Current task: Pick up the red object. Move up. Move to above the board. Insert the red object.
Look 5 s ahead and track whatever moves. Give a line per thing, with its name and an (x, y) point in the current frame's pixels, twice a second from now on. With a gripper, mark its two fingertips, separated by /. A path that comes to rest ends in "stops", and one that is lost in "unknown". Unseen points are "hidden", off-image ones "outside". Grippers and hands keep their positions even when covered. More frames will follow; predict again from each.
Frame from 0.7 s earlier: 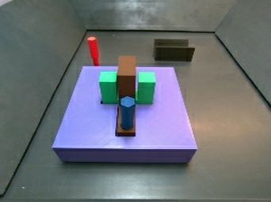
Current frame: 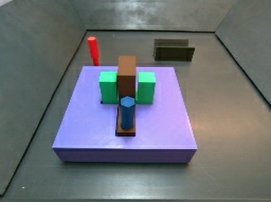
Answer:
red peg: (94, 53) (94, 53) (94, 53) (94, 53) (94, 53) (94, 53) (94, 53) (94, 50) (94, 43) (93, 35) hidden
gripper: outside (121, 10)/(86, 10) (112, 25)/(80, 26) (111, 36)/(80, 35) (108, 46)/(78, 46) (107, 49)/(77, 48) (100, 47)/(87, 47) (101, 48)/(87, 48) (101, 47)/(88, 47) (99, 31)/(85, 31) outside

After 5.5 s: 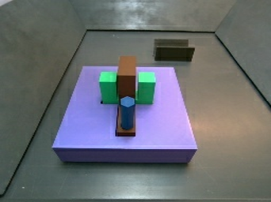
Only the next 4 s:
red peg: hidden hidden (128, 0) (136, 22) (144, 43) (139, 47) (133, 51) (127, 51) (128, 60)
gripper: outside outside outside (145, 10)/(124, 9) (154, 35)/(135, 36) (144, 35)/(126, 35) (142, 44)/(124, 43) (136, 43)/(118, 43) (136, 53)/(119, 52)

